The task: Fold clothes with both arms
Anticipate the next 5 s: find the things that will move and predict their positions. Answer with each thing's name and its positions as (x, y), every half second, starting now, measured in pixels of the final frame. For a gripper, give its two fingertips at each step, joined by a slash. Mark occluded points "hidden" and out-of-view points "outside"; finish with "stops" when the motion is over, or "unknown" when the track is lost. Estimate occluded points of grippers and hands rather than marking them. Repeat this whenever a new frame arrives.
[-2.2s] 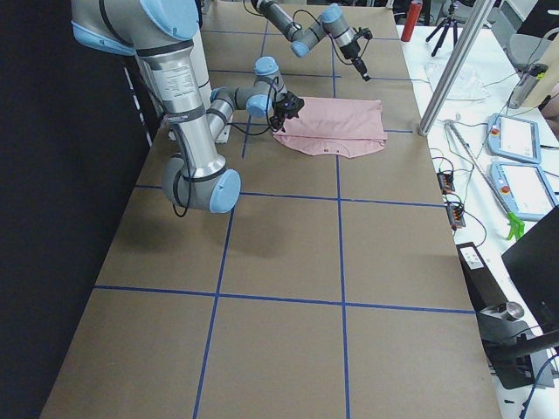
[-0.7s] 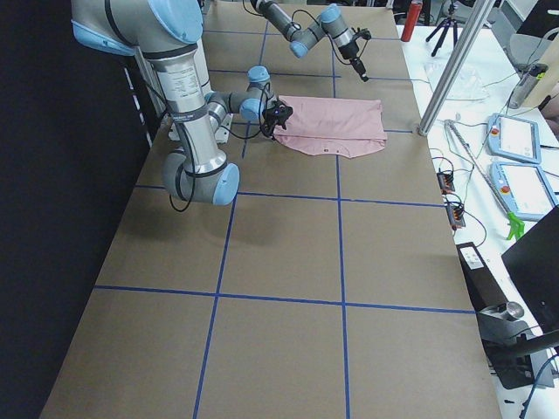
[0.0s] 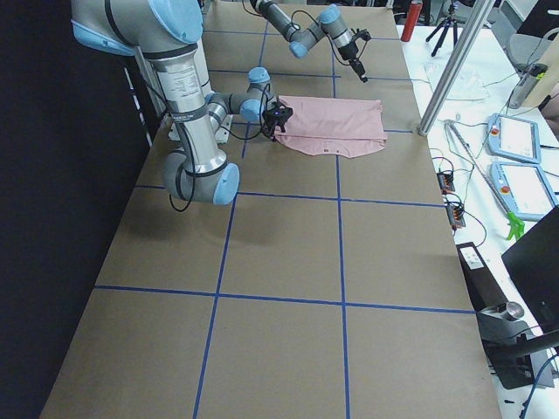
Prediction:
robot's left gripper: (363, 82)/(366, 84) (363, 82)/(366, 84) (362, 82)/(365, 84) (347, 81)/(349, 82) (309, 85)/(312, 87) (282, 95)/(286, 99) (273, 97)/(277, 101) stops
robot's right gripper: (284, 132)/(275, 141) (280, 134)/(279, 134) (280, 131)/(279, 132) (275, 127)/(275, 127) (273, 126)/(273, 126) stops

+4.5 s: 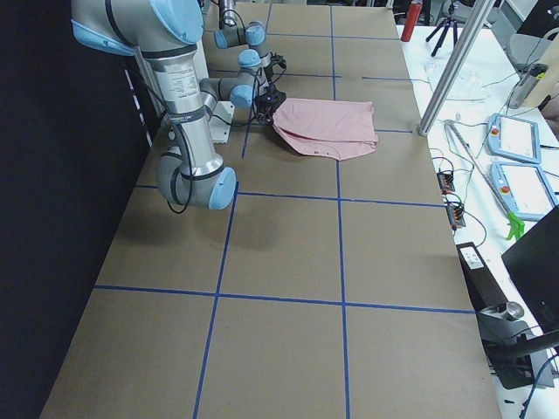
pink shirt: (325, 127) (325, 127) (324, 128) (316, 129) (308, 130) (311, 131) (317, 133) (322, 134) (326, 135) stops
robot's left gripper: (271, 99)/(275, 103) (271, 98)/(274, 103) (271, 100)/(273, 103) (272, 100)/(272, 100) (264, 89)/(264, 89) (277, 81)/(278, 81) (316, 85)/(316, 85) (325, 90)/(325, 90) (360, 93)/(361, 94) (367, 81)/(369, 85) (362, 47)/(360, 51)
robot's right gripper: (272, 123)/(272, 123) (272, 122)/(272, 123) (272, 122)/(272, 123) (272, 122)/(272, 122) (260, 118)/(260, 118) (282, 112)/(282, 112) (321, 117)/(321, 117) (333, 123)/(333, 123) (372, 132)/(370, 136) (395, 141)/(387, 154) (397, 190)/(393, 211)

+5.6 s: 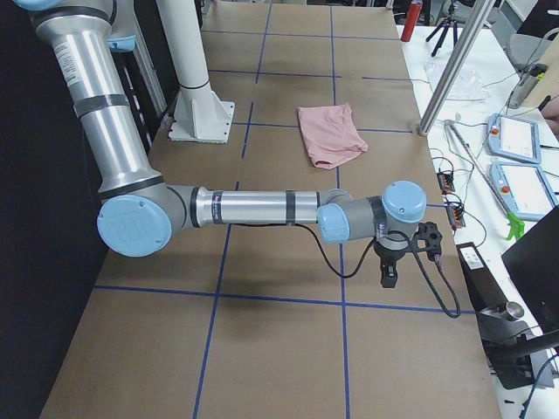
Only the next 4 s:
robot's left gripper: outside/(352, 7) outside/(324, 2) (328, 1)/(325, 8) outside/(326, 2) outside/(326, 1) outside outside outside outside
robot's right gripper: (382, 250)/(385, 281) (375, 244)/(377, 275) (368, 250)/(370, 281) (352, 261)/(354, 293) (345, 258)/(348, 288) (344, 259)/(347, 289) (345, 258)/(349, 288) (346, 255)/(350, 285) (345, 252)/(349, 282)

